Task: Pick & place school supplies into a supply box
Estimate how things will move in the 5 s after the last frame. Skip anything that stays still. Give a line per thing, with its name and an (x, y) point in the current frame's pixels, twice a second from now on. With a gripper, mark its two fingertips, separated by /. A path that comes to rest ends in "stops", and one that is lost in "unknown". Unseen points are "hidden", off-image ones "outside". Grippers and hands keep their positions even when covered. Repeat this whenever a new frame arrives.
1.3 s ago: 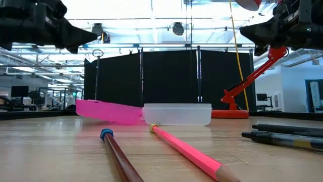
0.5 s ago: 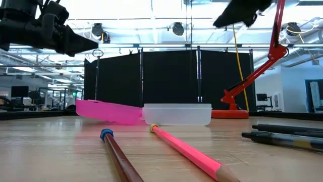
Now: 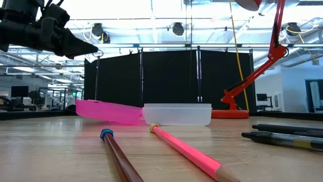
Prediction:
black pen with clip: (312, 134) (312, 134) (312, 134) (312, 134) (311, 134) (299, 124) (247, 74) (203, 43) (186, 88) (183, 105) hidden
robot's right gripper: outside outside outside outside outside outside outside (191, 49)/(192, 50) (181, 98)/(182, 99) (179, 113)/(181, 114) (177, 109)/(183, 113)

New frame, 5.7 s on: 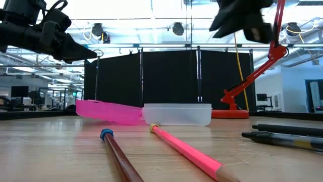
gray and black pen with yellow label: (286, 141) (286, 141) (286, 141) (286, 141) (286, 141) (275, 124) (249, 82) (223, 40) (180, 70) (179, 96) (186, 106)
robot's left gripper: (98, 55)/(97, 54) (98, 55)/(97, 54) (98, 55)/(97, 55) (98, 55)/(97, 54) (96, 62)/(96, 61) (96, 62)/(95, 62) (96, 63)/(95, 62) (95, 63)/(95, 63) (95, 65)/(95, 64) stops
robot's right gripper: (210, 33)/(213, 37) (213, 35)/(213, 35) outside outside outside outside outside (234, 41)/(236, 43) (173, 71)/(174, 72) (174, 102)/(176, 102) (182, 115)/(183, 115)

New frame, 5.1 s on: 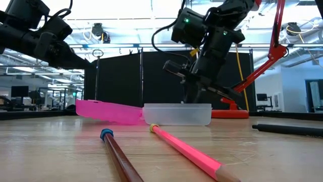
robot's left gripper: (94, 66)/(94, 66) (93, 69)/(93, 69) (93, 70)/(92, 70) (96, 59)/(96, 58) (95, 62)/(95, 62) (96, 60)/(95, 60) (99, 66)/(99, 65) (175, 25)/(174, 23) (281, 38)/(279, 40) (310, 63)/(302, 73) (202, 87)/(189, 88)
robot's right gripper: (182, 115)/(184, 116) (172, 106)/(179, 110) (175, 48)/(178, 51) (177, 32)/(177, 32) (202, 55)/(202, 55) (227, 38)/(227, 38) (234, 41)/(234, 41) (236, 32)/(236, 32) (242, 41)/(242, 41) (243, 46)/(243, 46) (243, 46)/(243, 46)

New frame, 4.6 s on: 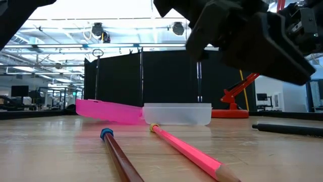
brown pencil with blue cap: (122, 159) (122, 159) (122, 159) (119, 159) (120, 159) (117, 156) (136, 145) (156, 123) (177, 102) (189, 88) hidden
robot's left gripper: (310, 67)/(303, 76) (180, 89)/(167, 90) (130, 95)/(95, 98) (118, 127)/(81, 129) (116, 135)/(93, 137) (115, 130)/(114, 130) (130, 98)/(129, 98) (173, 49)/(173, 49) (178, 78)/(178, 78) (177, 103)/(176, 103) (177, 107)/(176, 107)
robot's right gripper: (243, 46)/(243, 46) (243, 46)/(243, 46) (243, 44)/(243, 44) (242, 46)/(242, 46) (242, 48)/(242, 48) (242, 50)/(242, 50) stops

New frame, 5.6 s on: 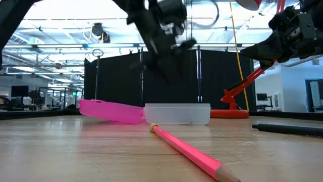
pink pencil with yellow cap: (194, 155) (194, 155) (194, 155) (191, 155) (179, 156) (177, 126) (191, 64) (185, 73) (170, 102) hidden hidden
robot's left gripper: (184, 84)/(172, 90) (179, 89)/(155, 96) (167, 129)/(142, 133) (159, 144)/(142, 147) (153, 146)/(149, 146) (157, 126)/(154, 126) (188, 63)/(186, 64) (174, 75)/(173, 76) (170, 102)/(169, 102) (169, 104)/(164, 106) (172, 94)/(163, 98)
robot's right gripper: (241, 51)/(241, 51) (241, 50)/(241, 50) (241, 50)/(241, 50) (241, 50)/(241, 50) (241, 50)/(241, 50) (241, 50)/(241, 50) (241, 53)/(241, 53) (240, 52)/(240, 52) (240, 44)/(240, 44) stops

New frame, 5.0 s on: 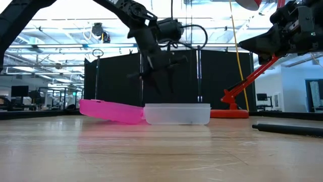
robot's left gripper: (172, 94)/(163, 98) (133, 33)/(132, 33) (95, 32)/(94, 32) (93, 34)/(93, 34) (86, 52)/(86, 52) (83, 54)/(83, 54) (87, 59)/(86, 58) (89, 55)/(89, 55) (89, 54)/(89, 53) (88, 57)/(88, 56) (88, 57)/(88, 56)
robot's right gripper: (240, 43)/(240, 43) (240, 44)/(240, 44) (241, 56)/(241, 56) (238, 56)/(238, 56) (238, 58)/(238, 58) (238, 57)/(238, 57) (234, 55)/(234, 55) outside (304, 66)/(306, 66) outside outside

